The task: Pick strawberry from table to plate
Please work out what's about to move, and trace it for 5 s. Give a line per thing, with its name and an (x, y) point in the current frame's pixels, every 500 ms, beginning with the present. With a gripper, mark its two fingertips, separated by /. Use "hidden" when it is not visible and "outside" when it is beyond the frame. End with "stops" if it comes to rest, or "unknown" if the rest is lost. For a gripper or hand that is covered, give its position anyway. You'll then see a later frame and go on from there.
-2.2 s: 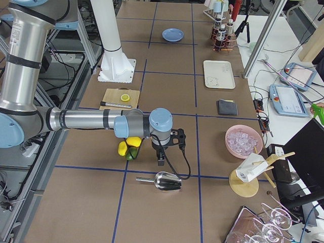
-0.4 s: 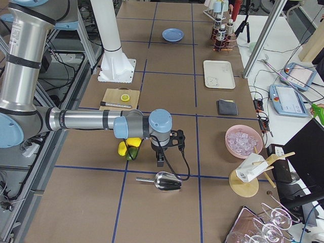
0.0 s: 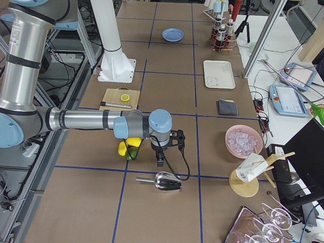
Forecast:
blue plate: (173, 35) (173, 35) (173, 35) (172, 35) (171, 35) (171, 35) (173, 45) (174, 56) (170, 69) stops
robot's left gripper: (181, 0)/(178, 2) (178, 14)/(175, 15) (175, 26)/(173, 28) (174, 29)/(172, 32) (173, 31)/(172, 32) (173, 32)/(173, 32) (177, 36)/(177, 36) (170, 54)/(170, 54) (167, 64)/(167, 64) stops
robot's right gripper: (159, 146)/(160, 163) (158, 147)/(159, 164) (158, 146)/(159, 163) (158, 146)/(159, 163) (158, 146)/(159, 163) (158, 146)/(159, 163) (160, 142)/(161, 158) (159, 138)/(161, 155) stops

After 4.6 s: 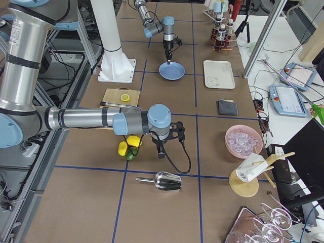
red strawberry: hidden hidden hidden (170, 135) (170, 135) (170, 135) (170, 133) (171, 131) (169, 103) (167, 74) (169, 71)
robot's left gripper: (168, 65)/(168, 65) (168, 65)/(169, 66) (168, 62)/(169, 63) (168, 60)/(169, 61) (167, 59)/(169, 61) (167, 59)/(169, 61) (167, 59)/(169, 61) (167, 59)/(169, 60) (167, 58)/(169, 59) (170, 54)/(172, 55) (173, 46)/(174, 47)
robot's right gripper: (159, 137)/(161, 154) (159, 137)/(161, 153) (158, 135)/(160, 151) (163, 129)/(164, 143) (171, 123)/(170, 136) (170, 127)/(170, 138) (170, 130)/(169, 139) (170, 130)/(170, 134) (171, 104)/(171, 108) (167, 73)/(166, 77) (170, 67)/(169, 69)

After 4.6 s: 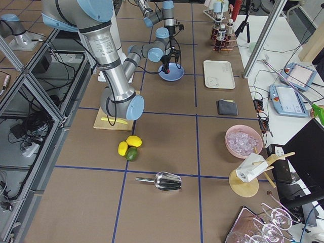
robot's left gripper: (171, 52)/(172, 53) (173, 45)/(174, 46) (173, 45)/(174, 46) (173, 45)/(174, 46) (173, 45)/(174, 46) (173, 45)/(174, 46) (174, 42)/(175, 44) (177, 34)/(177, 36) (178, 24)/(176, 26) (182, 8)/(179, 11) (179, 1)/(176, 5)
robot's right gripper: (167, 71)/(166, 74) (171, 67)/(169, 70) (172, 68)/(171, 71) (172, 70)/(171, 73) (172, 72)/(171, 74) (173, 69)/(170, 75) (173, 69)/(169, 77) (175, 90)/(173, 102) (174, 124)/(175, 137) (170, 146)/(173, 162) (168, 148)/(171, 164)

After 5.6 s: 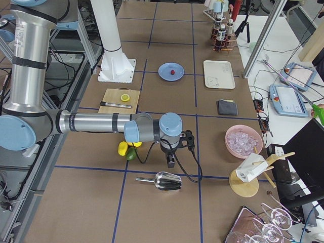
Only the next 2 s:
robot's right gripper: (167, 147)/(169, 164) (166, 148)/(168, 165) (165, 148)/(168, 165) (161, 148)/(163, 165) (160, 146)/(162, 163)

